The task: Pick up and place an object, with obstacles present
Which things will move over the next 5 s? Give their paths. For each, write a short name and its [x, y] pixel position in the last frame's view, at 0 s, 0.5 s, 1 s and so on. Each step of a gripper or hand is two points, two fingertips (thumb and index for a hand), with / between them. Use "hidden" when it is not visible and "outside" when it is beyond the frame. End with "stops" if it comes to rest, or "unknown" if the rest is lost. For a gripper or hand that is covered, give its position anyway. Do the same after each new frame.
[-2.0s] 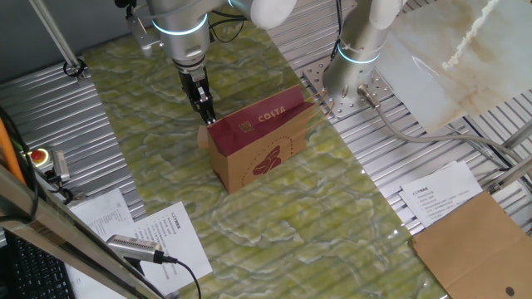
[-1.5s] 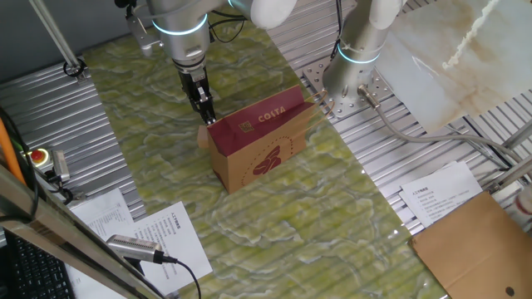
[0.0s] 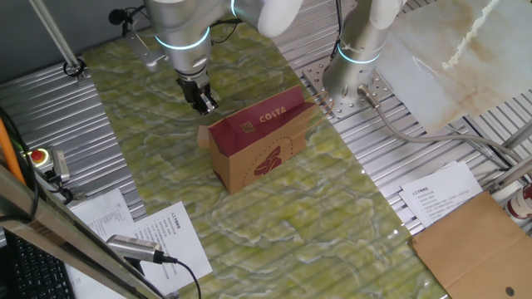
gripper: [201, 113]/[201, 112] [200, 113]/[200, 113] [199, 116]/[199, 116] [198, 120]/[198, 120] [201, 125]/[196, 122] [210, 129]/[193, 122] [216, 135]/[198, 129] [220, 138]/[196, 130] [221, 140]/[197, 132] [223, 140]/[199, 133] [221, 142]/[202, 136]

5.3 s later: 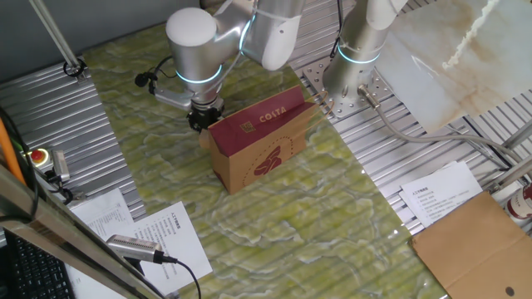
small wooden cube: [210, 138] [209, 135] [207, 128] [207, 116] [212, 108] [213, 100] [209, 93] [205, 90] [204, 90] [205, 92] [213, 97]
gripper: [220, 142]/[203, 136] [217, 138]/[203, 133] [215, 128]/[202, 122] [217, 115]/[203, 108] [223, 110]/[209, 102] [223, 100]/[207, 93] [217, 90]/[201, 83] [214, 91]/[199, 84] [213, 92]/[198, 84] [215, 91]/[199, 83] [219, 84]/[202, 76]

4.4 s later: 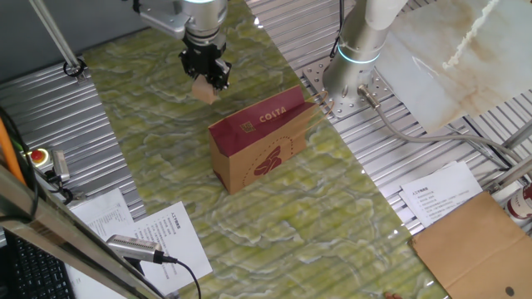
small wooden cube: [204, 91] [211, 96] [219, 102] [227, 108] [232, 114] [232, 114] [241, 127] [256, 145] [261, 153] [262, 154] [266, 158]
gripper: [214, 91]/[199, 84] [216, 85]/[200, 77] [225, 90]/[209, 82] [241, 112]/[225, 102] [242, 115]/[227, 104] [242, 115]/[227, 104] [251, 126]/[235, 117] [267, 146]/[252, 135] [271, 156]/[258, 143] stops

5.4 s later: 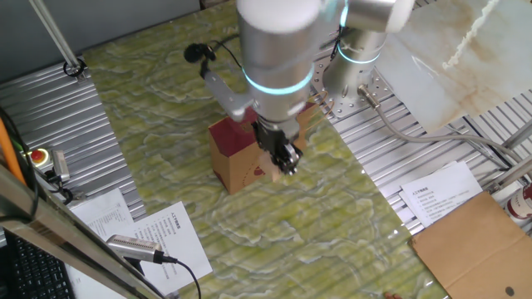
small wooden cube: [274, 167] [278, 174] [278, 175] [278, 175] [278, 175] [279, 178] [280, 185] [281, 191] [282, 197] stops
human hand: [386, 297]/[385, 293] [386, 297]/[385, 293] [386, 297]/[385, 293] [386, 297]/[385, 293] [386, 297]/[385, 293] [386, 297]/[385, 293] [385, 297]/[382, 291] [387, 297]/[378, 280] [390, 297]/[374, 271] [392, 297]/[376, 274] [393, 297]/[377, 276]
gripper: [282, 168]/[269, 153] [287, 177]/[275, 163] [287, 180]/[275, 166] [287, 180]/[275, 165] [288, 178]/[274, 165] [288, 179]/[274, 166] [288, 189]/[275, 176] [290, 197]/[277, 184] [290, 204]/[278, 191] stops

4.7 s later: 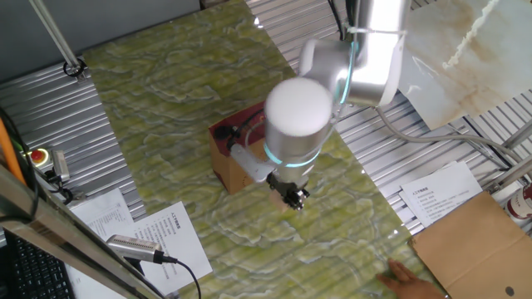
small wooden cube: [282, 198] [282, 199] [279, 204] [279, 207] [278, 210] [278, 212] stops
human hand: [393, 297]/[377, 276] [393, 297]/[377, 277] [393, 297]/[377, 277] [393, 297]/[377, 277] [393, 297]/[377, 277] [393, 297]/[377, 277] [393, 297]/[377, 277] [386, 296]/[372, 279] [387, 297]/[375, 289] outside outside
gripper: [290, 204]/[278, 191] [291, 202]/[278, 190] [289, 207]/[276, 194] [287, 211]/[275, 199] [287, 215]/[275, 203] [286, 218]/[275, 206] [286, 218]/[275, 206] [287, 219]/[274, 206] [292, 218]/[269, 197] [295, 212]/[269, 188] [296, 207]/[274, 186]

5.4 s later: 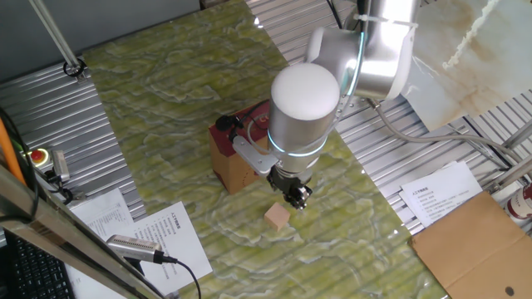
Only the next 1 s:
gripper: [295, 205]/[276, 187] [288, 198]/[283, 193] [286, 196]/[286, 196]

